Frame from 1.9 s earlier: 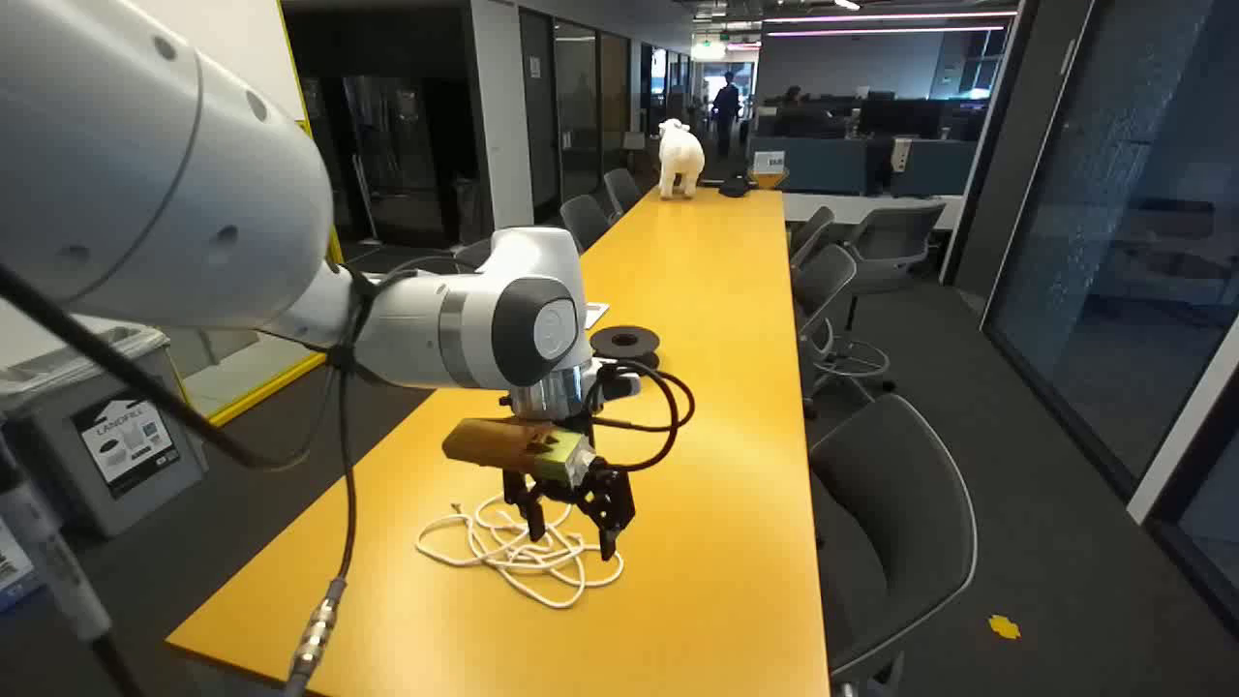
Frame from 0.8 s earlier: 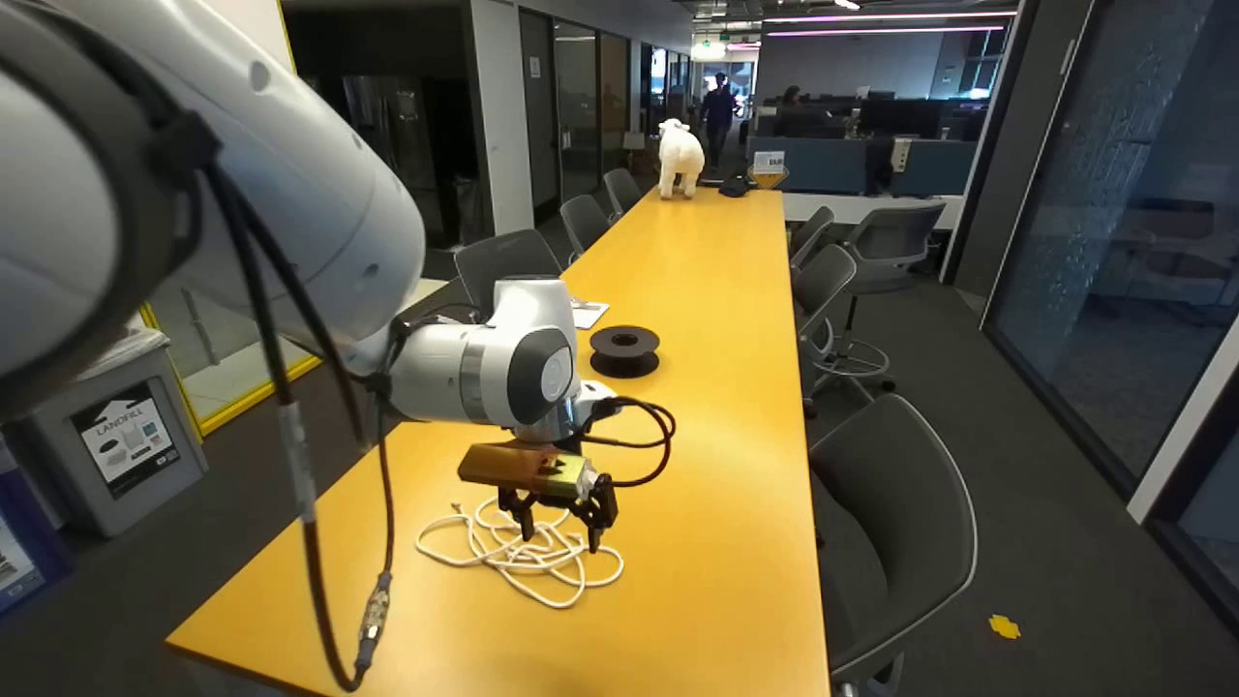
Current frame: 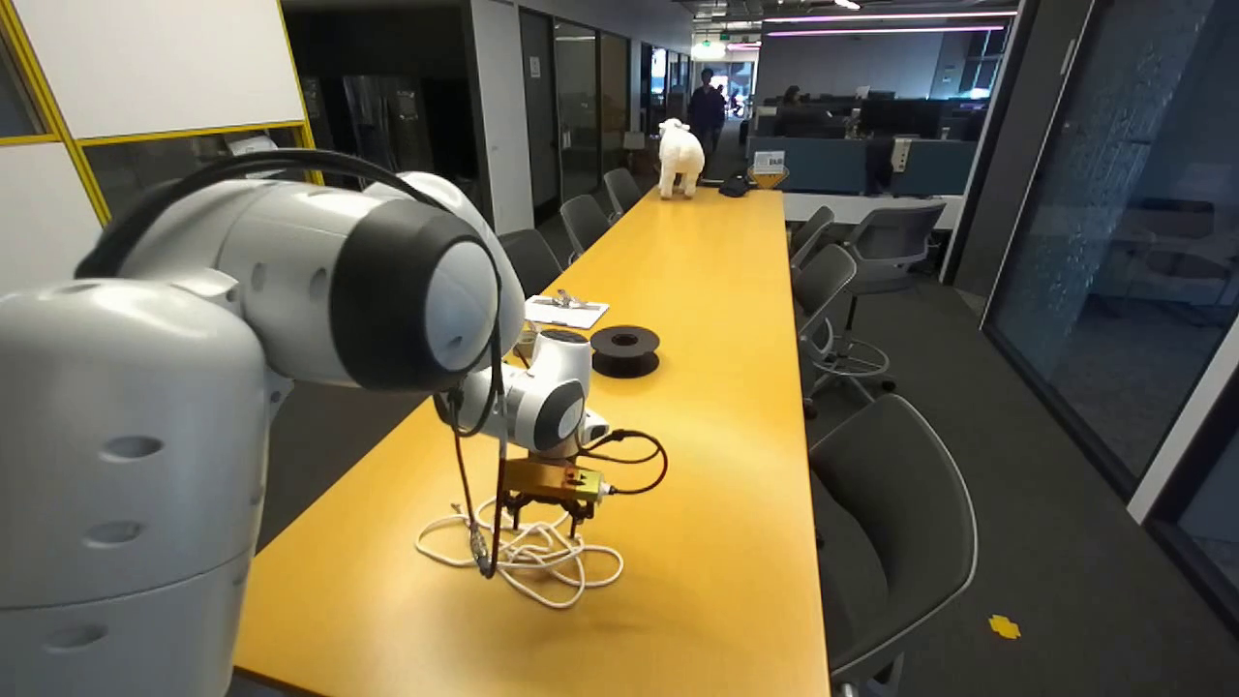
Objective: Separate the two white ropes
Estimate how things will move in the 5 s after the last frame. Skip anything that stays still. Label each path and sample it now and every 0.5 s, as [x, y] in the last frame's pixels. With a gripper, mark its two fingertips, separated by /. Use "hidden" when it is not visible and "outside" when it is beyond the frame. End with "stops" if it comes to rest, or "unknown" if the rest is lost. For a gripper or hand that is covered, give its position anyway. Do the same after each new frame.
gripper: [571, 534]/[518, 528] [560, 528]/[510, 522] [543, 532]/[494, 525] [539, 535]/[490, 527] [533, 538]/[484, 530] [541, 543]/[493, 535] [547, 546]/[499, 537] [547, 546]/[499, 537] [546, 546]/[500, 537] [536, 545]/[514, 541] [527, 543]/[524, 542]

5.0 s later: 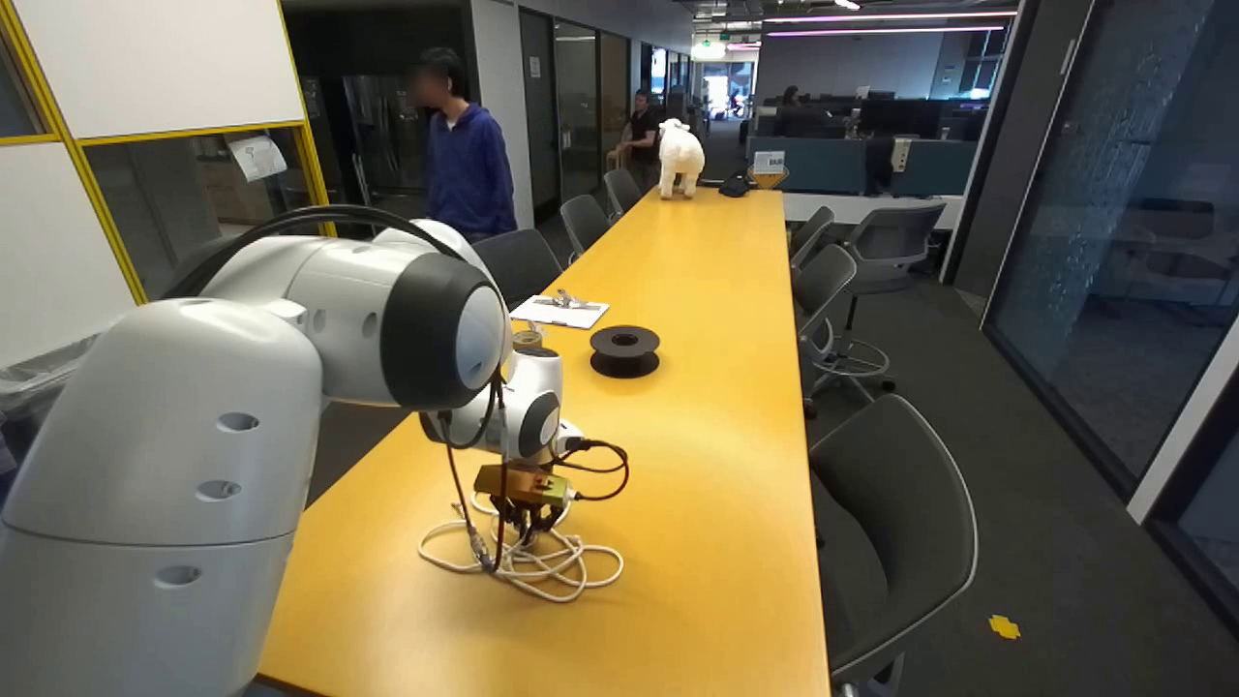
white rope: [521, 550] [526, 547] [530, 544] [553, 530] [596, 527] [603, 540] [605, 565] [606, 592] [608, 608] [610, 622] [610, 623]
white rope: [538, 544] [540, 541] [542, 538] [547, 532] [567, 527] stops
gripper: [527, 543]/[524, 542] [536, 539]/[533, 539] [559, 502]/[557, 502] [615, 460]/[612, 460] [677, 456]/[674, 456] [690, 493]/[687, 492] [695, 567]/[692, 565] [697, 615]/[693, 613] [694, 658]/[691, 656] [698, 688]/[694, 686] [718, 693]/[679, 668]

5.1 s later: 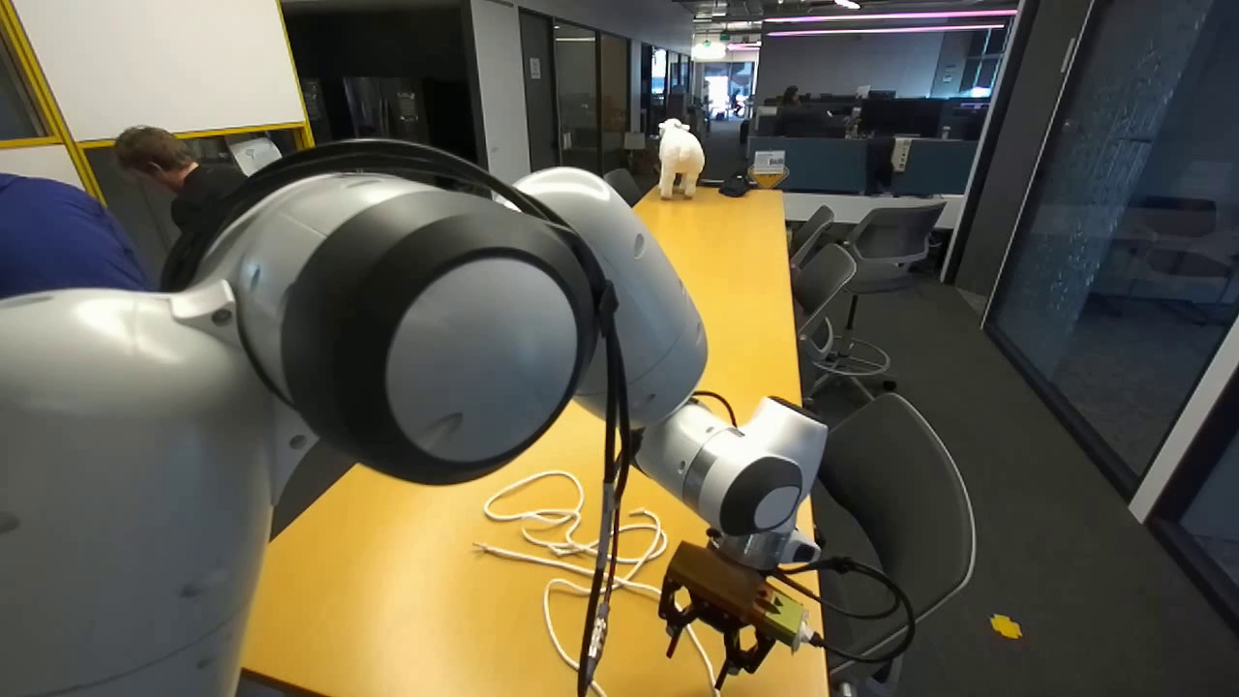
gripper: [718, 686]/[675, 659] [672, 610]/[612, 591] [609, 577]/[553, 575] [592, 537]/[542, 551] [588, 546]/[538, 562] [594, 558]/[544, 575] [597, 561]/[549, 581] [596, 556]/[549, 574] stops

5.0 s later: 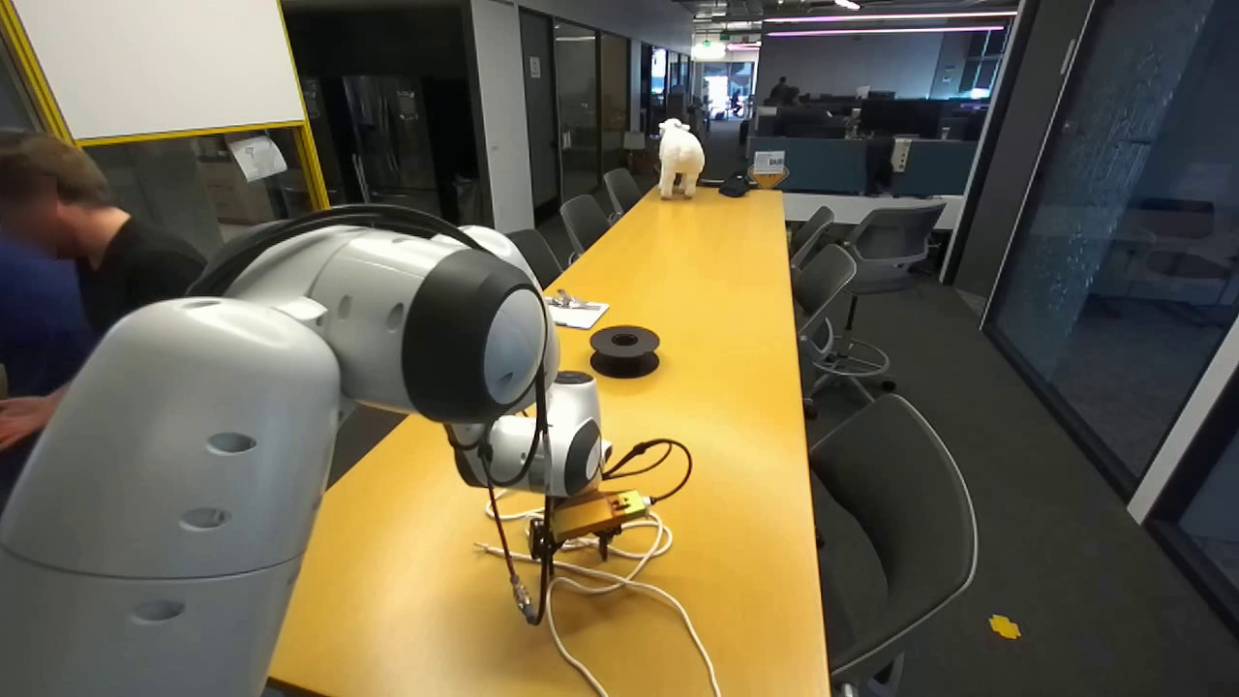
white rope: [610, 623] [610, 623] [610, 623] [610, 623] [610, 623] [610, 623] [613, 620] [617, 617] [622, 613] [627, 609] [632, 594]
gripper: [600, 555]/[552, 571] [601, 555]/[552, 572] [600, 555]/[552, 573] [600, 556]/[551, 574] [599, 555]/[551, 573] [596, 558]/[556, 573] [583, 561]/[571, 565] [577, 563]/[576, 564] [580, 556]/[578, 557] [594, 516]/[592, 517] [620, 462]/[618, 463]

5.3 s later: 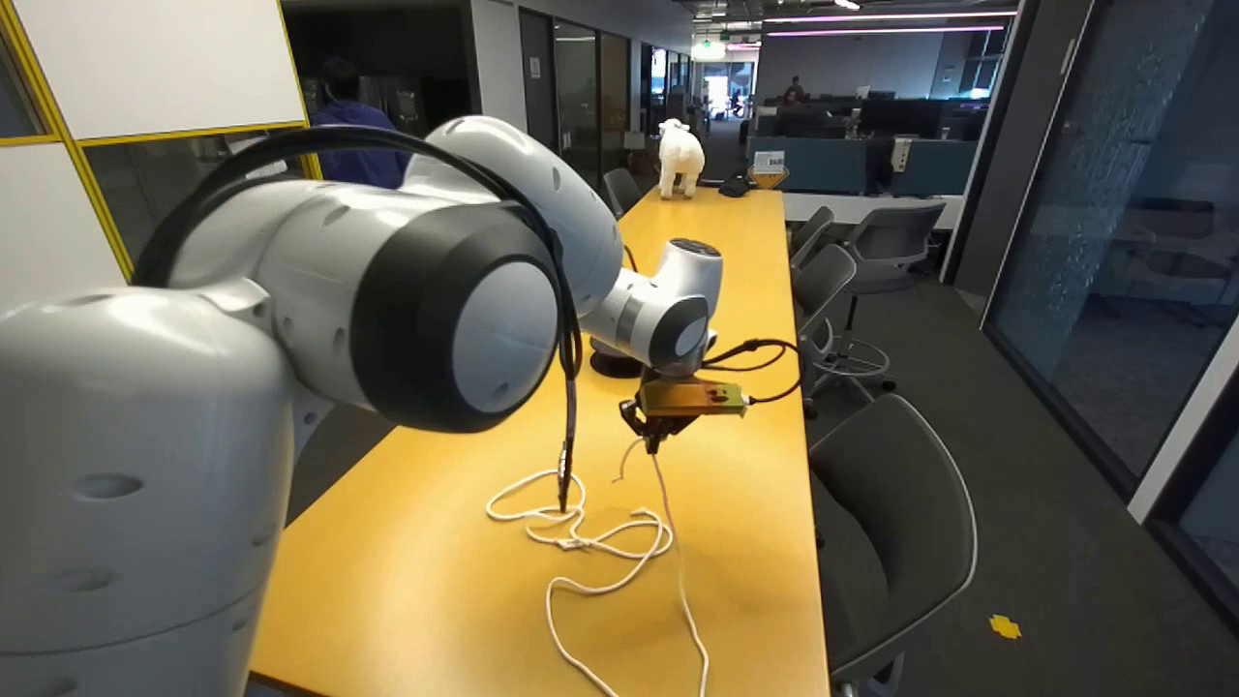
gripper: [653, 452]/[651, 452] [693, 475]/[691, 475] [707, 472]/[705, 471] [715, 476]/[712, 475] [708, 486]/[680, 476] [681, 490]/[637, 476] [677, 512]/[632, 501] [677, 515]/[631, 509] [666, 518]/[618, 513] [652, 538]/[601, 533] [650, 539]/[599, 533]

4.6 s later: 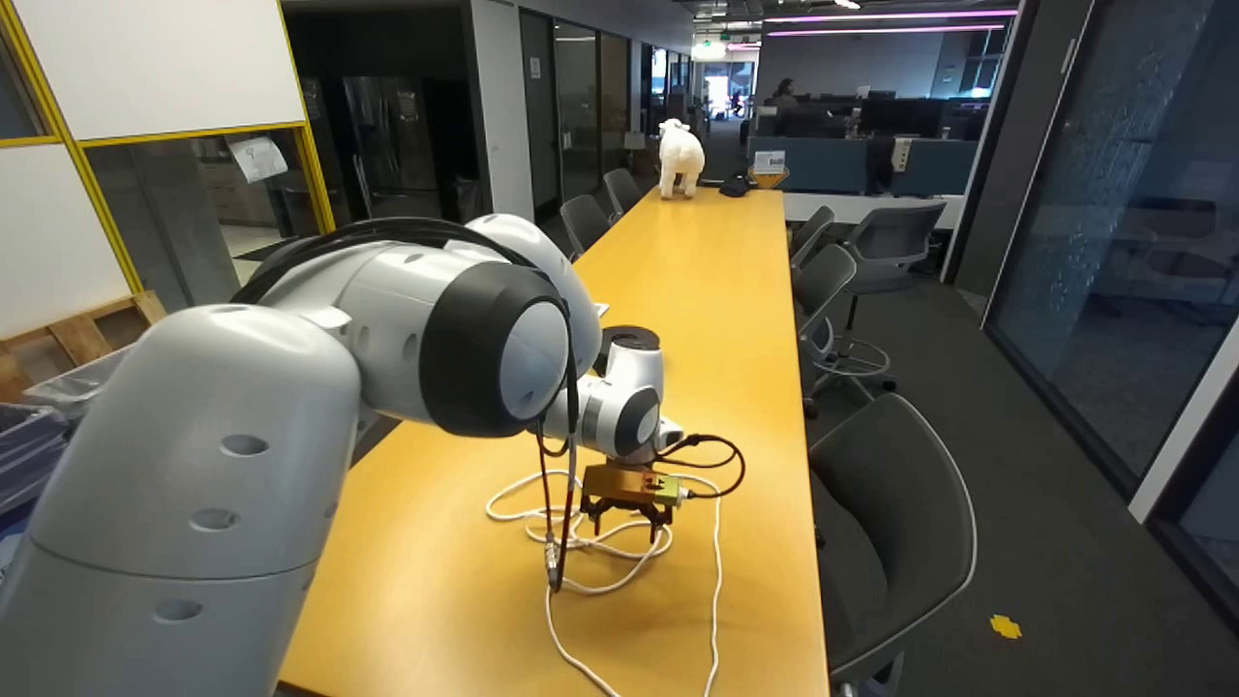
gripper: [650, 540]/[600, 534] [650, 538]/[599, 533] [652, 539]/[602, 533] [656, 541]/[607, 534] [661, 541]/[612, 533] [661, 541]/[612, 532] [662, 541]/[614, 532] [654, 539]/[629, 535] [643, 537]/[641, 536] [647, 529]/[645, 528] [663, 515]/[661, 515]

